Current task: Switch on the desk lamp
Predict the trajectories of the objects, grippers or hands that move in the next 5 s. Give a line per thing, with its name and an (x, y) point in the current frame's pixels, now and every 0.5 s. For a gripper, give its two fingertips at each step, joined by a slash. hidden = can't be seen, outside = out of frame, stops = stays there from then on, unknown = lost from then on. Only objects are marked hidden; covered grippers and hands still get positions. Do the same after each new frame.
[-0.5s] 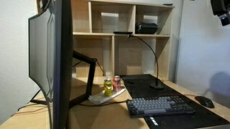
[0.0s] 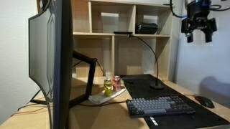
gripper: (207, 42)/(191, 42) (193, 51)/(176, 50) (176, 72)/(159, 69) (169, 74)/(154, 70) (151, 79)/(141, 73) (148, 81)/(140, 76) (140, 79)/(135, 74) (138, 82)/(136, 77) (135, 84)/(134, 79) (132, 83)/(133, 79) (131, 84)/(133, 80)

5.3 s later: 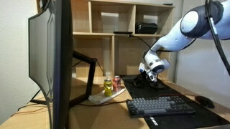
gripper: (133, 85)/(134, 81) (133, 86)/(134, 81) (132, 85)/(133, 80) (126, 83)/(127, 79) (130, 85)/(131, 81) (129, 85)/(130, 82) (131, 86)/(132, 83) (131, 85)/(132, 83) (130, 85)/(131, 82) (130, 86)/(131, 83) (130, 85)/(131, 84)

